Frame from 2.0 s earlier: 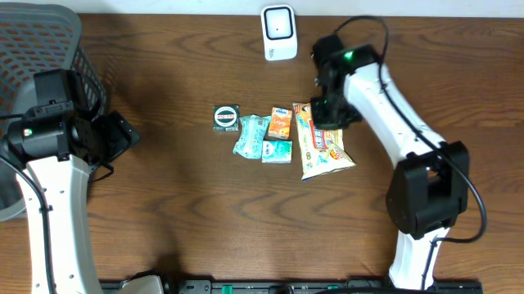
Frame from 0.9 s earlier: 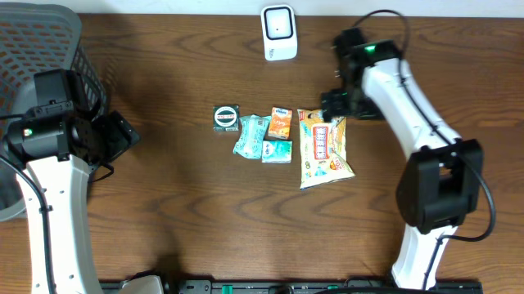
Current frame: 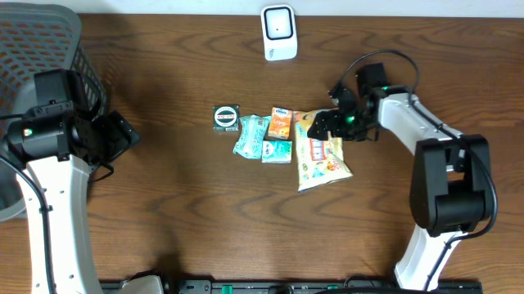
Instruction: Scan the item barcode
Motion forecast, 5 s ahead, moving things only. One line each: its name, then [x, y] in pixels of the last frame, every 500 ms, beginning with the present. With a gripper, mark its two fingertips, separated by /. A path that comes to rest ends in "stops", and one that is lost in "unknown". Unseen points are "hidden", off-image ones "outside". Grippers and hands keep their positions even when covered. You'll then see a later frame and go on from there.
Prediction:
yellow snack bag: [320, 149] [316, 153] [317, 122] [299, 73] [276, 27] [279, 24] [287, 21] [312, 22] [391, 28] [458, 49] [488, 85]
robot's right gripper: [310, 135]/[333, 136] [313, 145]/[313, 145] [326, 110]/[326, 110] [295, 55]/[295, 55] outside [289, 1]/[289, 1] outside outside outside [486, 39]/[486, 39] [507, 72]/[507, 72]

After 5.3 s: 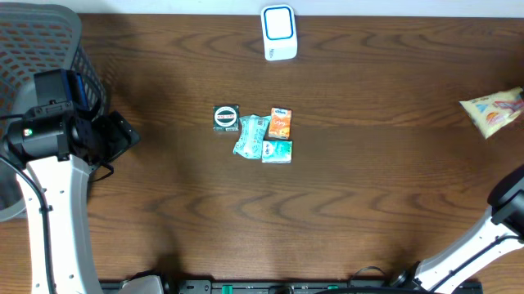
teal tissue pack: [277, 152] [277, 152] [277, 152] [277, 152] [277, 152] [277, 152] [280, 151] [285, 150] [287, 149] stops
robot's right gripper: outside outside [439, 63]/[447, 73] [319, 104]/[340, 104] [276, 136]/[288, 137] [274, 155]/[281, 157] [276, 160]/[285, 163] [295, 154]/[307, 158] [290, 148]/[302, 152] stops

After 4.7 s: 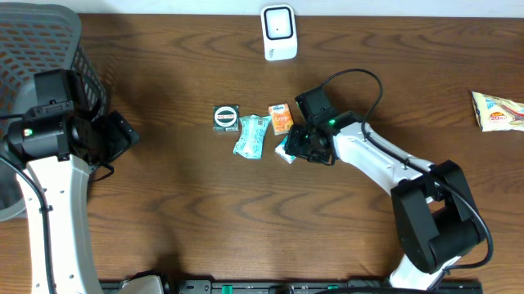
teal tissue pack: [290, 148] [288, 147] [287, 145] [301, 156] [304, 161] [303, 161] [303, 162] [302, 162] [302, 161] [300, 154] [301, 154]
robot's right gripper: [286, 147]/[302, 152] [286, 148]/[300, 152] [291, 150]/[291, 150] [303, 162]/[307, 163] [311, 171]/[326, 173] [308, 162]/[327, 163] [297, 160]/[312, 159] [302, 162]/[317, 161] [305, 162]/[306, 162] [308, 157]/[308, 157] [302, 150]/[302, 150]

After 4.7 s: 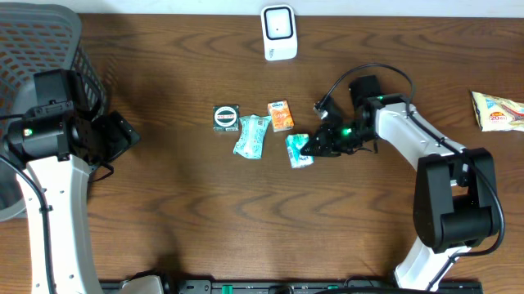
teal tissue pack: [300, 150] [303, 156] [305, 163] [315, 167] [315, 167] [315, 167] [314, 167] [314, 167] [313, 162] [307, 141] [307, 127]
robot's right gripper: [303, 151]/[303, 151] [303, 158]/[303, 158] [311, 164]/[311, 164] [322, 169]/[337, 171] [316, 158]/[328, 159] [308, 163]/[323, 163] [312, 164]/[327, 164] [316, 166]/[319, 166] [316, 160]/[316, 160] [312, 139]/[312, 139] [312, 125]/[312, 125]

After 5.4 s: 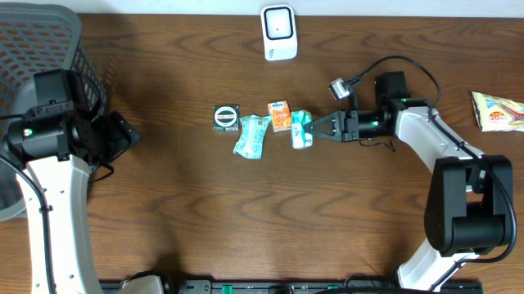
teal tissue pack: [301, 129] [298, 124] [293, 127] [292, 128] [288, 131] [281, 134] [281, 134] [283, 127] [284, 116] [286, 105] [291, 64]
robot's right gripper: [305, 128]/[305, 128] [302, 123]/[302, 123] [295, 127]/[295, 127] [294, 126]/[294, 126] [294, 126]/[294, 126] [284, 132]/[284, 132] [285, 131]/[285, 131] [285, 131]/[285, 131] [284, 130]/[284, 130] [287, 123]/[287, 123] [299, 57]/[299, 57]

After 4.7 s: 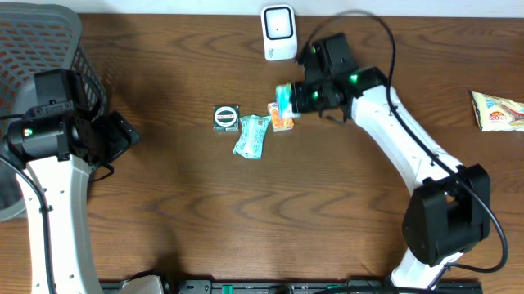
teal tissue pack: [287, 100] [294, 39] [278, 24] hidden hidden [418, 24] [463, 57] [481, 79] [472, 78] stops
robot's right gripper: [293, 98]/[293, 98] [302, 31]/[302, 31] outside [283, 17]/[283, 17] [286, 14]/[286, 14] [388, 3]/[388, 3] [490, 55]/[491, 55] [501, 67]/[504, 68] [489, 73]/[498, 78] [459, 40]/[475, 49] [358, 66]/[376, 73]

